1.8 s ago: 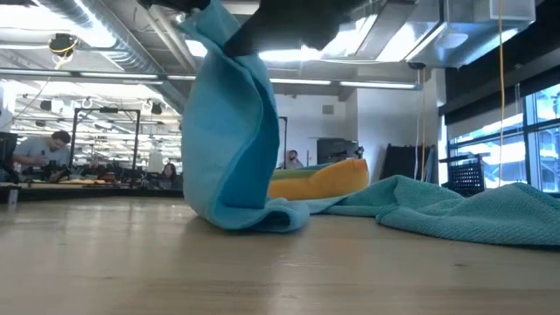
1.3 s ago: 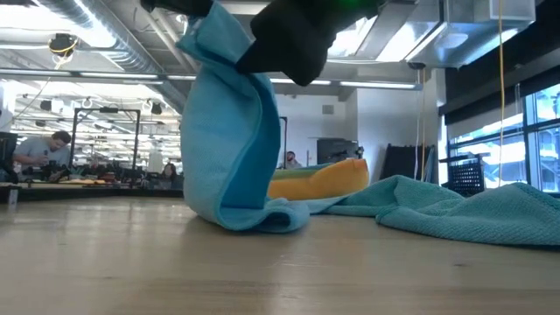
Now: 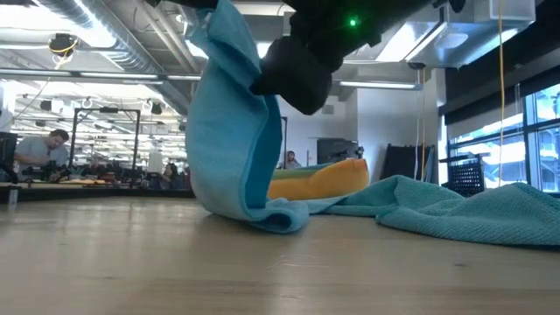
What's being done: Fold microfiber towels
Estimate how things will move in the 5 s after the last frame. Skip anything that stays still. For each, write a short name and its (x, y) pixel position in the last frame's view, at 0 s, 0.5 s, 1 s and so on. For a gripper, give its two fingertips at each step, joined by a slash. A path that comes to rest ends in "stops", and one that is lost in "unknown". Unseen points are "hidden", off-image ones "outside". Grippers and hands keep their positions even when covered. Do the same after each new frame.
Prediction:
light blue microfiber towel: (238, 136) (236, 136) (234, 136) (231, 134) (226, 127) (226, 127) (228, 127) (230, 128) (232, 129) (233, 130) (232, 122)
robot's left gripper: (226, 13)/(226, 13) (227, 13)/(227, 13) (227, 13)/(227, 13) (204, 25)/(204, 22) (163, 11)/(163, 8) outside (170, 52)/(178, 47) (189, 68)/(205, 62) (205, 76)/(223, 72) (214, 74)/(217, 74) (186, 34)/(186, 34)
robot's right gripper: (252, 91)/(265, 74) (247, 68)/(264, 55) (232, 53)/(233, 52) (235, 32)/(235, 32) (236, 36)/(236, 36) (236, 38)/(236, 38) (234, 33)/(235, 33) stops

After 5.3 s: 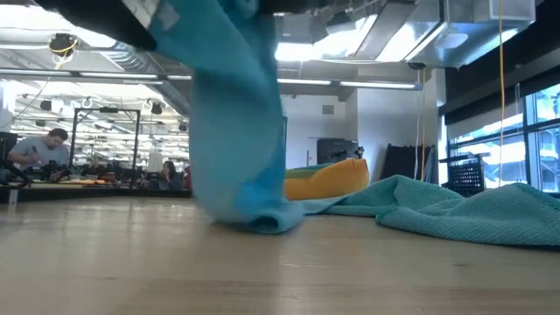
light blue microfiber towel: (234, 114) (240, 96) (246, 78) (260, 102) (242, 123) (233, 130) (232, 132) (233, 138) (237, 149) (238, 154) (226, 181)
robot's left gripper: (159, 49)/(159, 49) outside outside outside outside outside outside outside outside outside outside
robot's right gripper: (250, 10)/(251, 10) outside outside outside (371, 20)/(371, 20) (392, 46)/(392, 47) (404, 74)/(401, 76) (403, 77)/(398, 81) (405, 106)/(398, 109) (438, 93)/(394, 118) outside/(501, 88)

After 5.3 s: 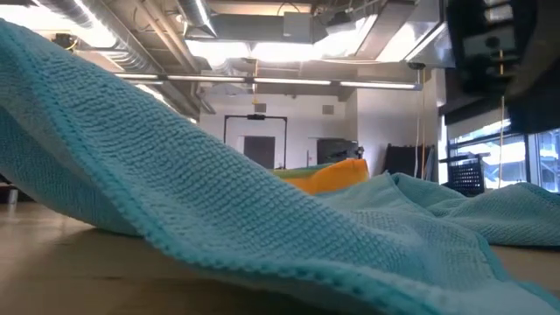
light blue microfiber towel: (219, 197) (219, 197) (226, 193) (242, 177) (256, 150) (250, 168) (238, 192) (236, 204) (237, 212) stops
robot's left gripper: outside outside outside outside outside outside (105, 115)/(105, 115) (159, 153)/(159, 153) (159, 172)/(159, 172) (168, 152)/(167, 155) (213, 24)/(204, 15)
robot's right gripper: outside/(543, 103) outside/(517, 297) outside/(417, 289) (469, 125)/(460, 124) outside (414, 3)/(413, 3) (358, 126)/(358, 126) (354, 173)/(354, 173) (365, 188)/(365, 189) (363, 184)/(364, 189) (349, 125)/(349, 138)

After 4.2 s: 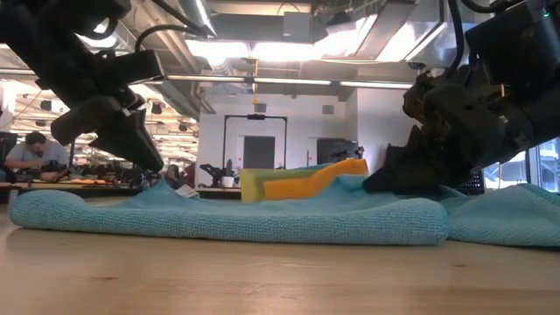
light blue microfiber towel: (236, 215) (236, 216) (236, 216) (236, 216) (236, 216) (236, 217) (235, 218) (223, 197) (203, 194) (186, 187) (172, 179)
robot's left gripper: (162, 168)/(160, 171) (183, 111)/(179, 111) (252, 65)/(244, 60) (408, 147)/(422, 153) (398, 207)/(410, 239) (388, 230)/(398, 255) (383, 255)/(383, 255) (276, 155)/(276, 155) (232, 157)/(232, 157) (180, 168)/(180, 168) (154, 174)/(154, 174)
robot's right gripper: (364, 187)/(365, 189) (358, 176)/(359, 182) (349, 102)/(348, 119) (348, 102)/(347, 119) (349, 104)/(347, 119) (348, 102)/(347, 118) (352, 95)/(347, 109) (392, 46)/(361, 61) (379, 142)/(341, 138) (363, 157)/(306, 146) (381, 249)/(307, 190)

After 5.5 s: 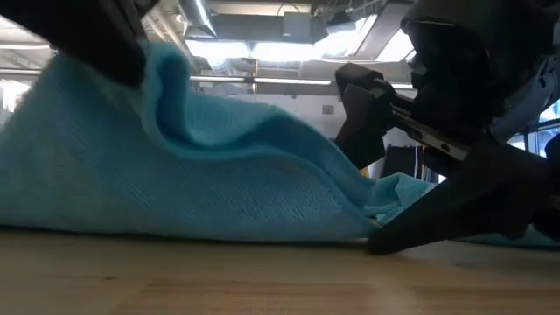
light blue microfiber towel: (157, 171) (151, 173) (150, 190) (176, 202) (223, 198) (200, 190) (129, 160) (124, 185) (137, 202) (140, 207) (140, 208)
robot's left gripper: (151, 89)/(151, 89) (140, 82)/(140, 82) (12, 140)/(12, 140) (100, 203)/(100, 203) (224, 185)/(224, 185) (90, 183)/(90, 183) outside (60, 138)/(60, 138) (115, 172)/(115, 172) (118, 168)/(115, 167) (138, 87)/(125, 76)
robot's right gripper: (371, 261)/(314, 202) (345, 237)/(324, 212) (339, 205)/(338, 204) (368, 163)/(367, 162) (370, 160)/(370, 160) (417, 110)/(416, 110) (277, 89)/(277, 89) (242, 151)/(242, 151) (266, 194)/(266, 193) (261, 187)/(264, 182) (259, 138)/(264, 132)

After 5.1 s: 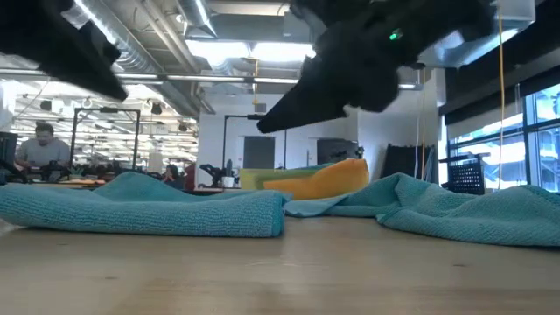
light blue microfiber towel: (140, 208) (140, 208) (140, 208) (140, 208) (154, 208) (166, 202) (178, 192) (190, 183) (200, 175) (229, 155) (270, 129)
robot's left gripper: (127, 94)/(109, 83) (85, 125)/(48, 133) (55, 174)/outside (79, 214)/(30, 250) (90, 229)/(79, 241) (92, 214)/(92, 214) (124, 212)/(124, 212) (155, 150)/(155, 150) (137, 157)/(137, 157) (166, 135)/(166, 135) (246, 88)/(246, 88)
robot's right gripper: (261, 129)/(265, 124) (277, 113)/(278, 109) (284, 112)/(284, 108) (283, 111)/(284, 108) (300, 89)/(294, 90) (301, 78)/(289, 84) (262, 168)/(263, 149) (265, 231)/(273, 189) (268, 213)/(269, 199) (268, 109)/(268, 109) (310, 86)/(310, 86)

